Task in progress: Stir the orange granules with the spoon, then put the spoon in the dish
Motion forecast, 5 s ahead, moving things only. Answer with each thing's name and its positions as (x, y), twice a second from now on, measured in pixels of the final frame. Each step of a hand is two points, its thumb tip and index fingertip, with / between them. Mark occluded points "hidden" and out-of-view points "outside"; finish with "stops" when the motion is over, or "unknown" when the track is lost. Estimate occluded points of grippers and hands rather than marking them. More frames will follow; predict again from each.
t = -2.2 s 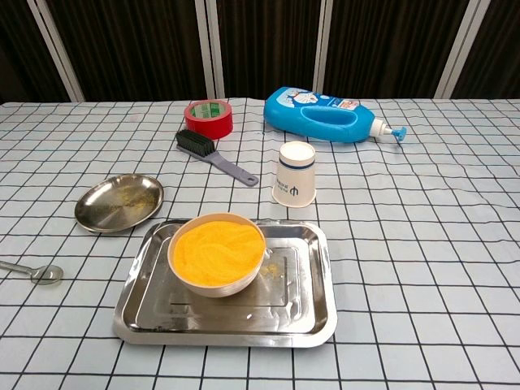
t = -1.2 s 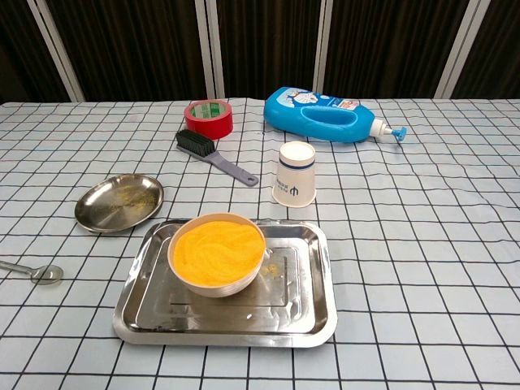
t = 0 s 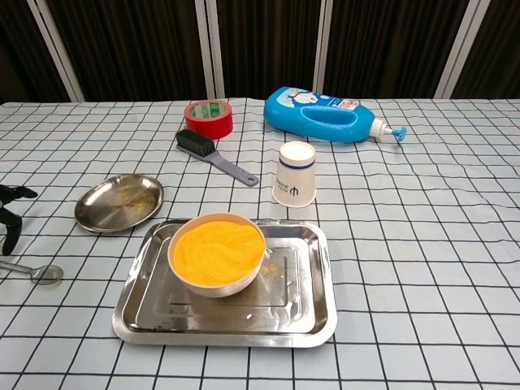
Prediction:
clear plastic spoon: (26, 271) (26, 271) (28, 266) (41, 248) (80, 206) (163, 214) (197, 230) (196, 236) stops
five-fingered robot hand: (0, 272)/(6, 253) (8, 271)/(9, 261) (10, 266)/(13, 257) (22, 248)/(26, 238) (58, 204)/(61, 195) (138, 208)/(143, 199) (169, 224)/(175, 212) (163, 232)/(178, 204) (143, 227)/(168, 183) (136, 225)/(151, 197) (156, 232)/(163, 217)

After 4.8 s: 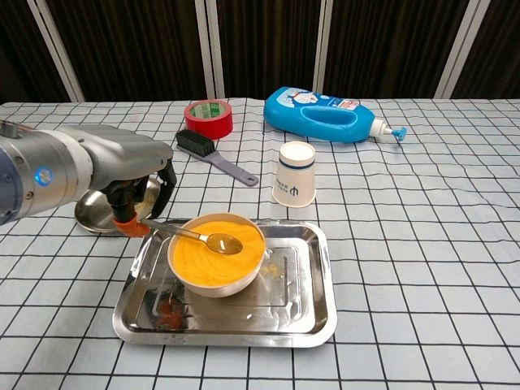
clear plastic spoon: (195, 236) (195, 236) (195, 236) (195, 236) (195, 236) (195, 236) (195, 237) (197, 236) (200, 218) (200, 194) (210, 196)
five-fingered robot hand: (148, 232)/(154, 217) (168, 232)/(178, 218) (172, 232)/(180, 220) (176, 236)/(183, 224) (179, 237)/(186, 226) (179, 236)/(185, 227) (180, 237)/(185, 229) (181, 232)/(186, 226) (182, 211)/(188, 205) (184, 180)/(191, 175) (200, 178)/(209, 174)

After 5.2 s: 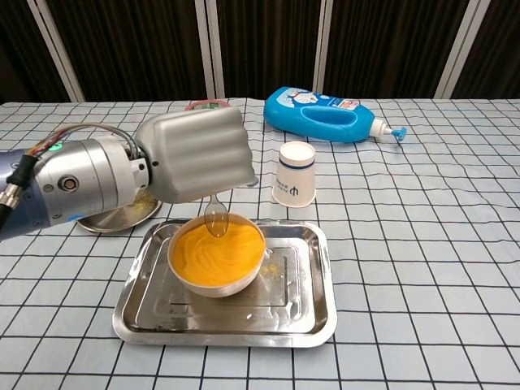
clear plastic spoon: (214, 197) (210, 193) (221, 213) (232, 214) (221, 210) (212, 210) (228, 216) (231, 217) (218, 207) (220, 210) (229, 223)
five-fingered robot hand: (206, 177)/(216, 173) (205, 175)/(214, 171) (216, 195)/(226, 191) (226, 191)/(235, 187) (214, 188)/(224, 184) (206, 190)/(215, 186) (221, 195)/(231, 191) (223, 194)/(233, 190) (210, 182)/(220, 178) (211, 186)/(221, 182) (221, 199)/(230, 195)

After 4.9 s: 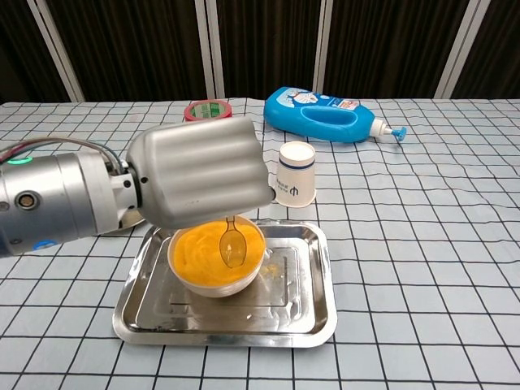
clear plastic spoon: (231, 223) (220, 220) (210, 204) (229, 223) (223, 225) (206, 209) (203, 196) (201, 205) (206, 215) (223, 221) (220, 216)
five-fingered robot hand: (223, 199)/(232, 195) (213, 198)/(223, 194) (200, 181)/(210, 177) (219, 199)/(229, 195) (214, 203)/(224, 199) (197, 188)/(207, 184) (194, 174)/(203, 170) (192, 184)/(202, 180) (198, 197)/(208, 193) (215, 200)/(225, 196) (212, 193)/(221, 189)

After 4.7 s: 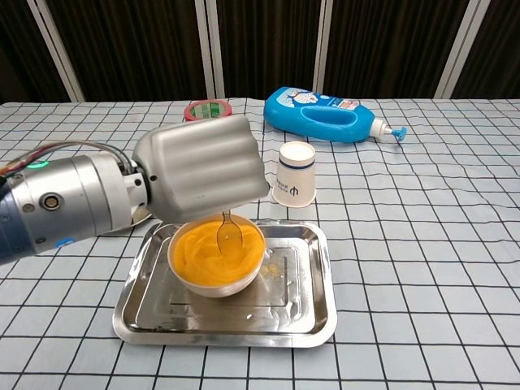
clear plastic spoon: (227, 216) (215, 215) (207, 206) (205, 200) (207, 198) (199, 191) (154, 176) (110, 179) (102, 199) stops
five-fingered robot hand: (219, 193)/(228, 189) (207, 193)/(217, 189) (199, 183)/(209, 179) (198, 179)/(208, 175) (201, 179)/(211, 175) (189, 170)/(199, 167) (136, 162)/(143, 158) (94, 173)/(99, 167) (83, 200)/(83, 183) (66, 187)/(72, 156) outside

